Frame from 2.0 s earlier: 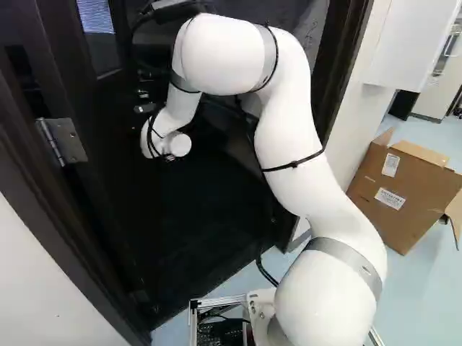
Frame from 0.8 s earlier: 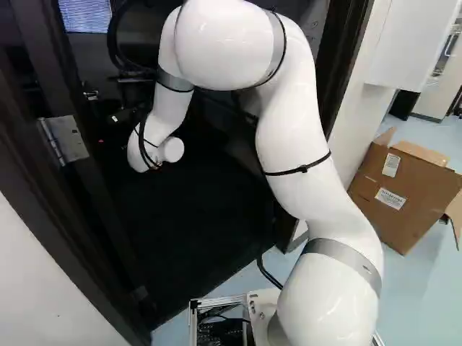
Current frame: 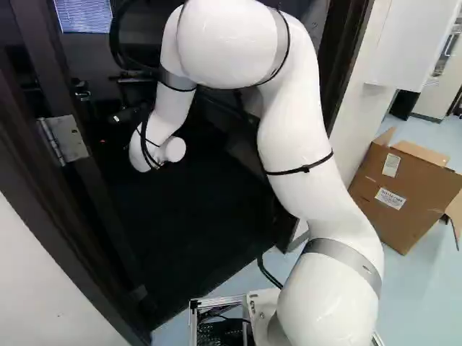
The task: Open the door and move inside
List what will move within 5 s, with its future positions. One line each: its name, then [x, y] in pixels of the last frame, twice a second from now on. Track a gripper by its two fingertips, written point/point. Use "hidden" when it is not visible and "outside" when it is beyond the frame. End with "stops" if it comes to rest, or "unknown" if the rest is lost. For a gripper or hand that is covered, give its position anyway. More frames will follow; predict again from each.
robot's right gripper: [103, 140]/[133, 127] [117, 138]/[147, 126] [132, 136]/[162, 126] [147, 135]/[176, 127] [161, 136]/[190, 129] [173, 137]/[203, 131] [185, 139]/[215, 133] [197, 140]/[227, 135] [210, 140]/[240, 136] [221, 139]/[252, 137] [222, 139]/[253, 137]

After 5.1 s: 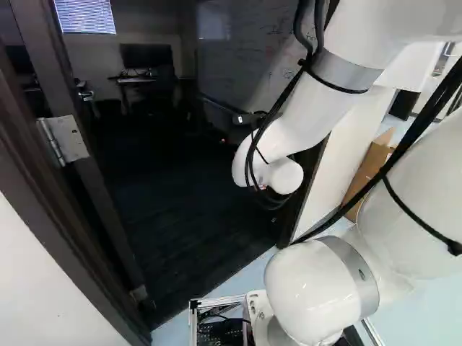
dark brown door with window: [77, 136] [75, 136] [72, 138] [62, 142] [70, 143] [84, 143] [95, 144] [94, 147] [85, 151] [79, 156] [77, 161]

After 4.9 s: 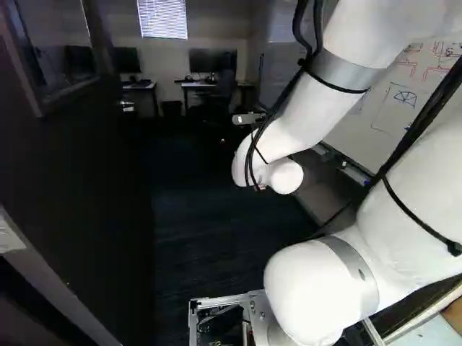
dark brown door with window: [77, 160] [78, 166] [77, 173] [75, 176] [73, 179] [71, 182] [69, 189] [61, 215] [54, 240] [47, 268] [42, 297]

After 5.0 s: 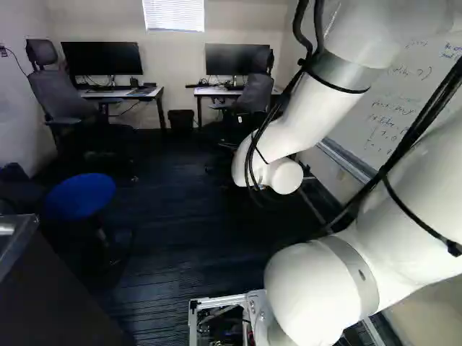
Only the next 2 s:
robot's right gripper: [222, 139]/[253, 137] [223, 139]/[253, 137] [228, 144]/[258, 142] [237, 154]/[268, 153] [239, 157]/[270, 155]

